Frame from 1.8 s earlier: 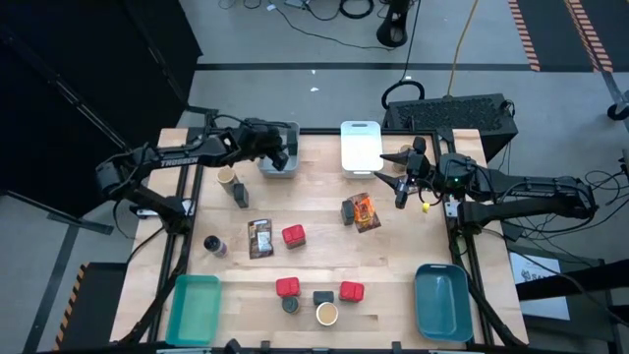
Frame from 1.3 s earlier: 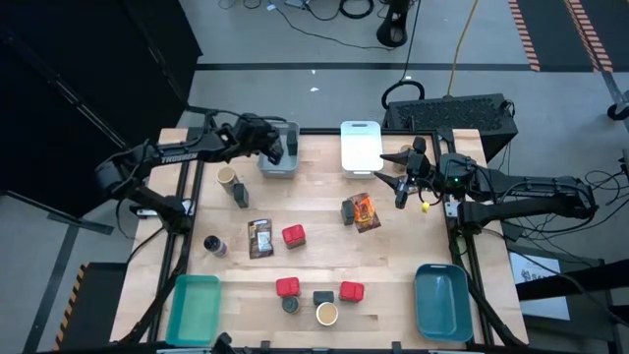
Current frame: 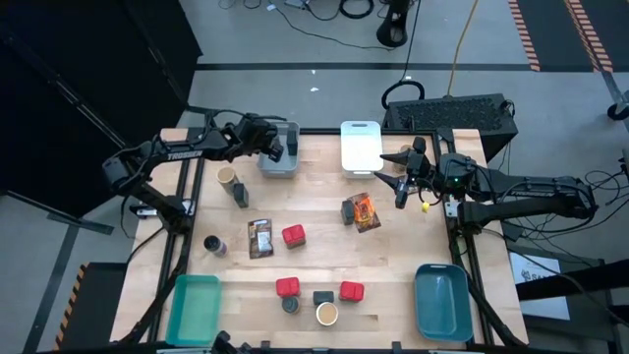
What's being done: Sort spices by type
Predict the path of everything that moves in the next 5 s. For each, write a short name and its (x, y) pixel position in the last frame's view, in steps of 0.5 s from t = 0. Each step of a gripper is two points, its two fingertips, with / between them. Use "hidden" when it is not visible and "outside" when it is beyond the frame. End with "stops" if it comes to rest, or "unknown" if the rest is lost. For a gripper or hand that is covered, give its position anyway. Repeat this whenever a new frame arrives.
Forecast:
robot's left gripper: (274, 140)/(274, 140) (277, 138)/(277, 138) (270, 137)/(270, 137) (275, 141)/(275, 141) (288, 158)/(288, 159) (283, 179)/(283, 180) (280, 202)/(280, 203) (274, 208)/(275, 209) (271, 197)/(272, 198) (268, 192)/(269, 193) (268, 190)/(268, 191)
robot's right gripper: (374, 172)/(379, 157) (374, 172)/(380, 157) (374, 172)/(380, 157) (374, 170)/(380, 156) (369, 170)/(376, 159) (375, 200)/(380, 186) (380, 222)/(383, 208) (378, 230)/(380, 215) (369, 234)/(369, 220) (368, 231)/(369, 218) (370, 227)/(371, 218)

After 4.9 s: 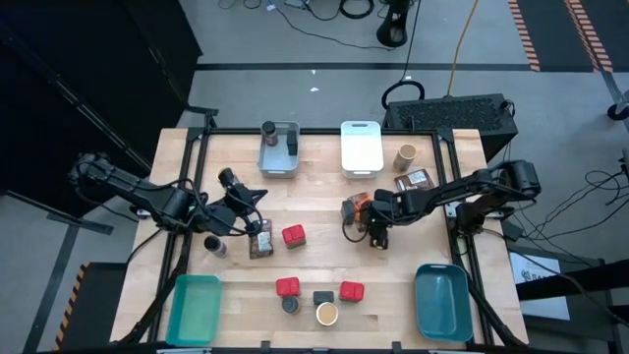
orange spice packet: (364, 211) (369, 211) (370, 210) (350, 216) (328, 223) (316, 226) (318, 229) (319, 234) (311, 240) (306, 238) (306, 238)
robot's left gripper: (268, 190)/(268, 191) (268, 190)/(268, 191) (268, 191)/(269, 192) (282, 214)/(282, 215) (297, 218)/(296, 231) (305, 213)/(305, 227) (306, 219)/(306, 221) (304, 224)/(305, 226) (300, 236)/(300, 238) (294, 232)/(295, 234) (294, 231)/(295, 233)
robot's right gripper: (368, 229)/(370, 217) (371, 222)/(372, 222) (384, 216)/(384, 216) (362, 223)/(362, 223) (338, 232)/(338, 232) (328, 230)/(328, 230) (328, 227)/(327, 225) (343, 210)/(342, 203) (347, 212)/(346, 206) stops

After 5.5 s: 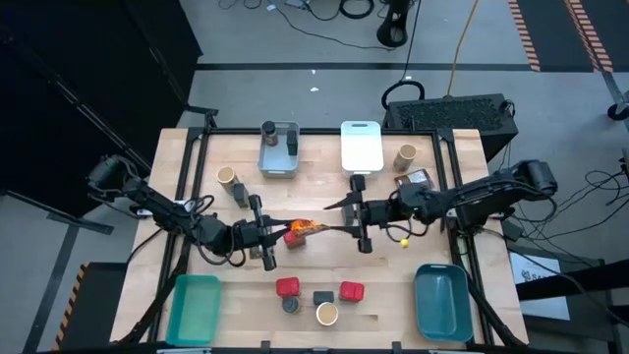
orange spice packet: (308, 227) (309, 224) (311, 221) (313, 218) (313, 219) (275, 239) (229, 274) hidden hidden hidden (209, 289)
robot's left gripper: (297, 223)/(297, 225) (297, 223)/(297, 226) (285, 213)/(291, 226) (292, 212)/(299, 232) (299, 216)/(303, 230) (277, 232)/(277, 232) (236, 277)/(236, 277) (197, 285)/(197, 285) (204, 278)/(204, 279) stops
robot's right gripper: (325, 225)/(324, 209) (311, 226)/(310, 216) (318, 218)/(318, 218) (314, 216)/(314, 216) (313, 216)/(313, 216) (322, 217)/(321, 210) stops

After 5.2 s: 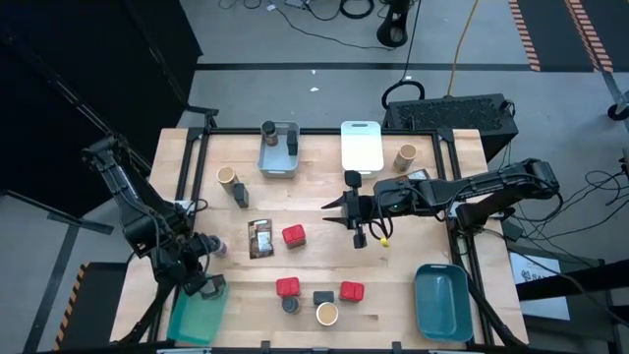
orange spice packet: (209, 289) (207, 307) (200, 313) stops
robot's left gripper: (204, 280)/(205, 281) (194, 294)/(195, 295) (198, 290)/(198, 291) (251, 259)/(251, 260) (277, 224)/(277, 225) (273, 192)/(273, 194) (269, 183)/(269, 185) (270, 171)/(270, 172) (270, 166)/(270, 168) (269, 166)/(269, 167) (247, 191)/(247, 192)
robot's right gripper: (323, 217)/(322, 209) (323, 217)/(322, 209) (323, 217)/(322, 208) (323, 209)/(323, 200) (324, 204)/(325, 196) (323, 193)/(325, 186) (347, 198)/(351, 193) (367, 208)/(373, 205) (378, 226)/(383, 223) (366, 253)/(367, 246) (360, 259)/(362, 245)

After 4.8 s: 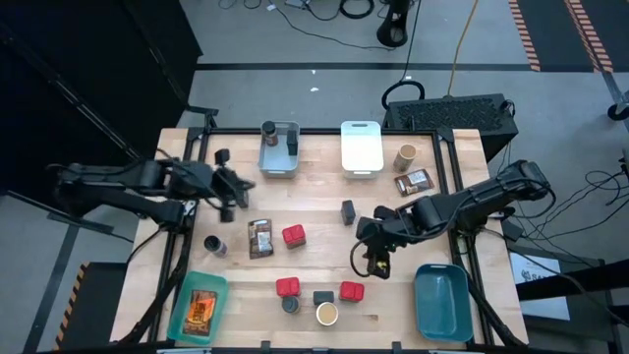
robot's right gripper: (362, 255)/(364, 245) (353, 278)/(355, 262) (347, 297)/(349, 281) (349, 296)/(352, 279) (355, 302)/(359, 284) (350, 297)/(353, 280) (342, 298)/(345, 281) (342, 290)/(348, 270) (349, 292)/(352, 266) (350, 301)/(355, 275) (351, 304)/(355, 279)

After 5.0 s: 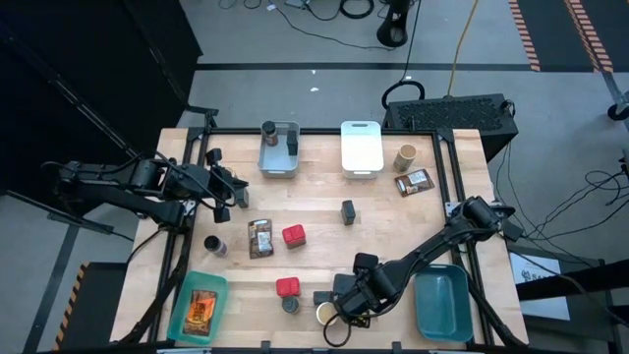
robot's left gripper: (248, 183)/(248, 184) (248, 183)/(248, 184) (249, 184)/(249, 186) (248, 185)/(248, 186) (250, 184)/(250, 185) (253, 180)/(253, 182) (254, 178)/(255, 179) (254, 172)/(254, 173) stops
robot's right gripper: (351, 304)/(355, 279) (350, 301)/(353, 280) (358, 295)/(359, 281) (370, 282)/(373, 268) (367, 251)/(370, 237) (363, 229)/(364, 215) (361, 208)/(361, 195) (362, 167)/(362, 154) (364, 131)/(364, 118) (366, 134)/(365, 123) (367, 137)/(367, 126)

